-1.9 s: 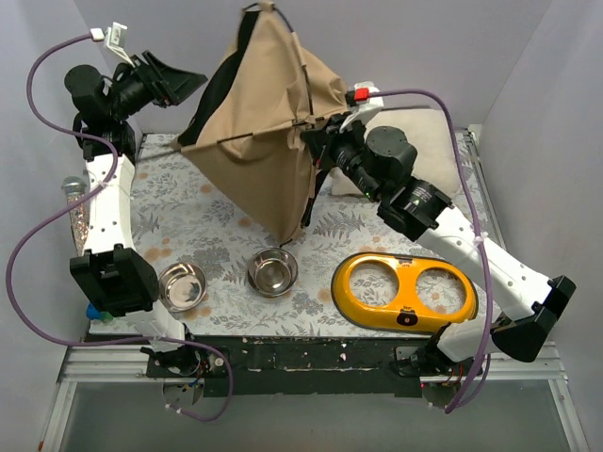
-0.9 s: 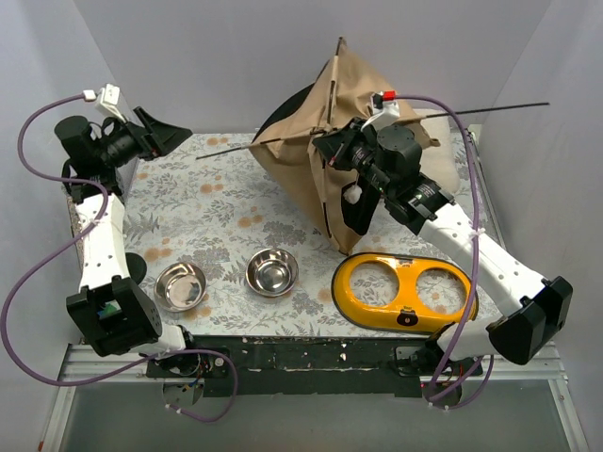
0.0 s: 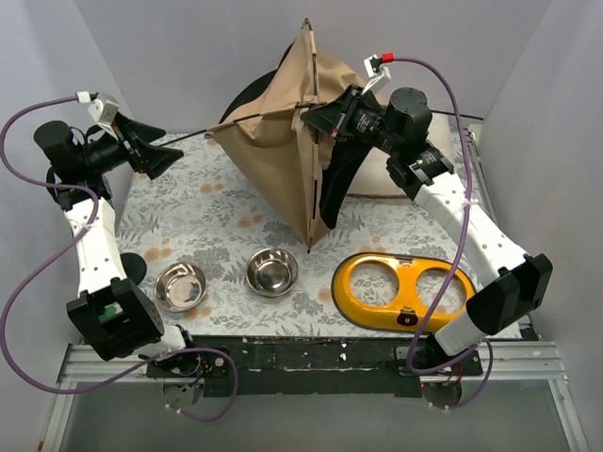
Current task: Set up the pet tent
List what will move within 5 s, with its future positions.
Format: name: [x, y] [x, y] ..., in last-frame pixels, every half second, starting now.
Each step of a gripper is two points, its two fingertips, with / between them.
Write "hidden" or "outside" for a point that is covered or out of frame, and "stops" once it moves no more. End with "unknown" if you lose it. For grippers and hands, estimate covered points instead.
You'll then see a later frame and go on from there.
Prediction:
tan fabric pet tent with black poles: [300, 135] [298, 146] [299, 149] [296, 162] [291, 170] [312, 174] [351, 172] [353, 175] [356, 167] [371, 165] [375, 166]
steel pet bowl: [272, 272] [272, 272] [272, 272] [262, 280] [253, 286] stops
robot's left gripper: [165, 132]/[182, 151] [160, 141]/[182, 156] [154, 141]/[172, 162] [168, 157]/[169, 159] [161, 138]/[163, 140] [176, 124]/[177, 127] [198, 124]/[200, 127] [203, 128]/[204, 131] [169, 106]/[191, 133] [159, 91]/[171, 107] [196, 92]/[197, 95]
robot's right gripper: [304, 114]/[304, 114] [307, 134]/[307, 134] [319, 135]/[319, 135] [318, 141]/[322, 141] [318, 130]/[334, 108] [223, 142]/[227, 106] [194, 157]/[195, 132] [200, 136]/[200, 135] [220, 128]/[220, 128] [246, 122]/[246, 122] [245, 126]/[245, 126]

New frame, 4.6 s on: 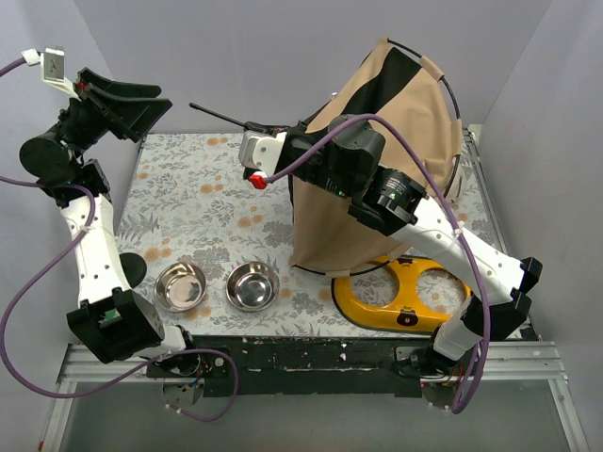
tan fabric pet tent with black poles: [375, 164] [375, 167] [377, 165] [381, 161] [397, 160] [385, 162] [387, 168] [392, 173] [386, 177] [384, 177] [380, 175]
robot's left gripper: [160, 87]/[170, 98] [196, 91]/[197, 93] [207, 97]/[207, 97] [207, 102]/[207, 102] [205, 104]/[205, 104] [208, 107]/[208, 107] [185, 94]/[187, 97] [265, 132]/[263, 134] [297, 155]/[292, 166] [303, 156]/[298, 176] [310, 168]/[309, 169]
robot's right gripper: [245, 125]/[245, 125] [245, 126]/[245, 126] [243, 132]/[244, 128] [198, 141]/[204, 121] [200, 130]/[207, 115] [208, 125]/[208, 125] [229, 128]/[229, 128] [248, 137]/[248, 137] [238, 155]/[238, 155] [233, 164]/[233, 164] [233, 163]/[233, 163]

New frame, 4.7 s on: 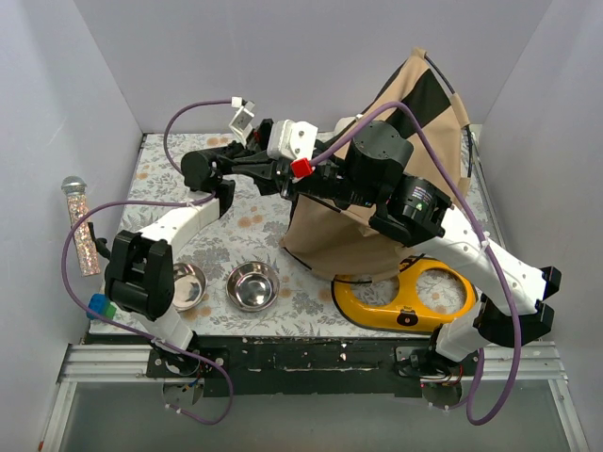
tan fabric pet tent with black poles: [383, 177] [377, 174] [366, 182] [359, 189] [358, 194] [358, 199] [359, 201] stops
robot's left gripper: [311, 160]/[305, 179] [301, 163]/[301, 164] [283, 150]/[283, 150] [288, 149]/[288, 149] [289, 143]/[289, 143] [290, 144]/[290, 145] [289, 149]/[290, 149] [289, 150]/[289, 151] [292, 153]/[292, 154] [292, 157]/[292, 158] [293, 162]/[293, 163]
robot's right gripper: [232, 165]/[232, 165] [244, 153]/[244, 153] [291, 169]/[291, 169] [285, 184]/[285, 184] [274, 177]/[274, 177] [270, 188]/[270, 188] [272, 192]/[272, 192] [275, 188]/[275, 188] stops

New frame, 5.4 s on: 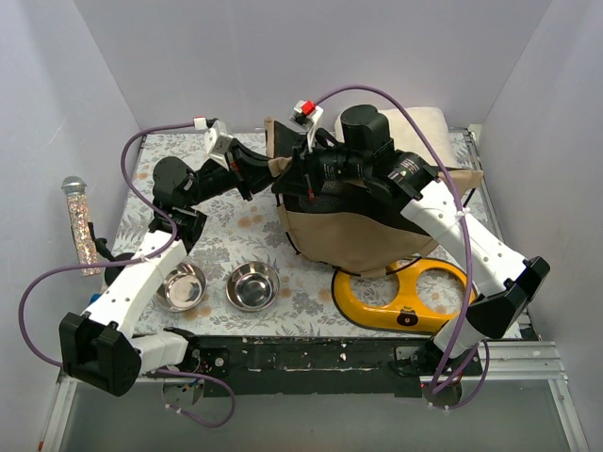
tan fabric pet tent with black poles: [362, 202] [342, 193] [323, 183] [305, 173] [293, 167] [290, 169] [296, 142] [301, 113] [301, 112] [298, 113] [283, 110]
robot's left gripper: [290, 166]/[291, 168] [289, 171]/[289, 171] [249, 158]/[250, 158] [216, 168]/[216, 167] [204, 163]/[204, 161] [204, 168]/[205, 166] [191, 175]/[202, 147] [182, 189]/[198, 166] [245, 155]/[253, 187] [277, 180]/[275, 195] [277, 180]/[277, 183]
robot's right gripper: [273, 185]/[273, 185] [274, 178]/[280, 168] [292, 173]/[306, 150] [326, 161]/[347, 138] [355, 184]/[370, 166] [323, 205]/[331, 195] [325, 175]/[325, 175] [319, 128]/[319, 128] [313, 128]/[313, 128] [310, 128]/[310, 128] [304, 124]/[307, 124]

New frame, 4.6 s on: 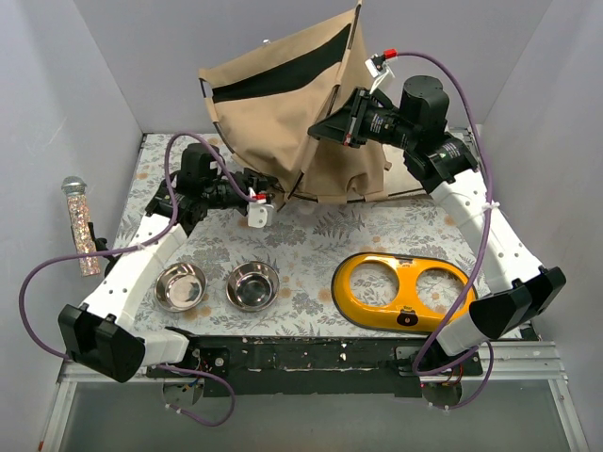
tan fabric pet tent with black poles: [298, 113] [278, 108] [272, 166] [266, 205] [264, 206] [269, 206] [288, 190] [300, 180] stops
robot's left gripper: [277, 181]/[276, 194] [275, 166]/[275, 168] [254, 128]/[255, 130] [257, 139]/[257, 142] [258, 134]/[259, 136] [262, 133]/[263, 138] [256, 94]/[261, 111] [268, 115]/[269, 123] [282, 122]/[283, 128] [278, 120]/[279, 122] [267, 113]/[268, 114]
robot's right gripper: [309, 129]/[309, 129] [304, 121]/[312, 121] [331, 110]/[345, 100] [335, 157]/[346, 140] [337, 164]/[345, 150] [349, 162]/[350, 161] [362, 156]/[362, 155] [362, 154]/[363, 153] [361, 155]/[361, 154] [365, 156]/[365, 155] [385, 173]/[386, 172]

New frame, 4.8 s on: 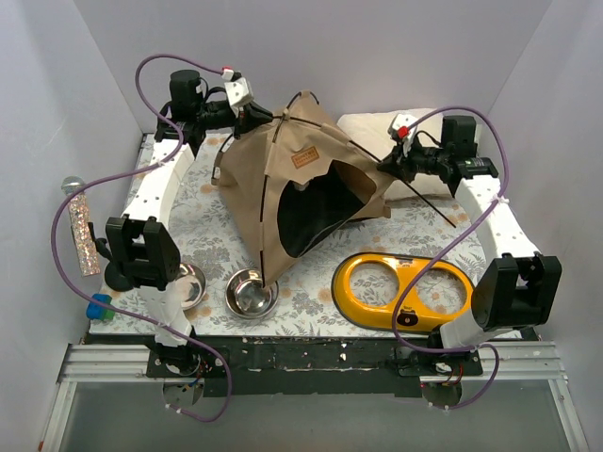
tan fabric pet tent with black poles: [300, 183] [301, 183] [308, 186] [307, 187] [302, 184] [301, 182] [303, 180] [304, 179] [309, 172] [320, 157] [313, 159]
steel pet bowl: [251, 293] [255, 292] [261, 293] stops
cream cushion: [398, 153] [398, 153] [399, 154] [400, 154] [400, 154] [400, 154] [400, 154] [400, 154] [406, 159] [419, 167] [423, 171]
robot's left gripper: [269, 115]/[270, 117] [265, 109]/[266, 111] [196, 74]/[199, 76] [283, 97]/[289, 115] [283, 96]/[288, 114] [276, 97]/[282, 118] [289, 99]/[293, 114] [290, 99]/[291, 102] [285, 99]/[286, 101] [229, 28]/[259, 56] [229, 11]/[259, 55]
robot's right gripper: [379, 166]/[380, 165] [388, 178]/[388, 177] [406, 185]/[407, 184] [395, 173]/[396, 172] [389, 171]/[389, 170] [387, 169]/[388, 168] [386, 170]/[387, 169] [386, 169]/[387, 168] [385, 174]/[386, 173] [397, 114]/[398, 113] [373, 104]/[374, 103]

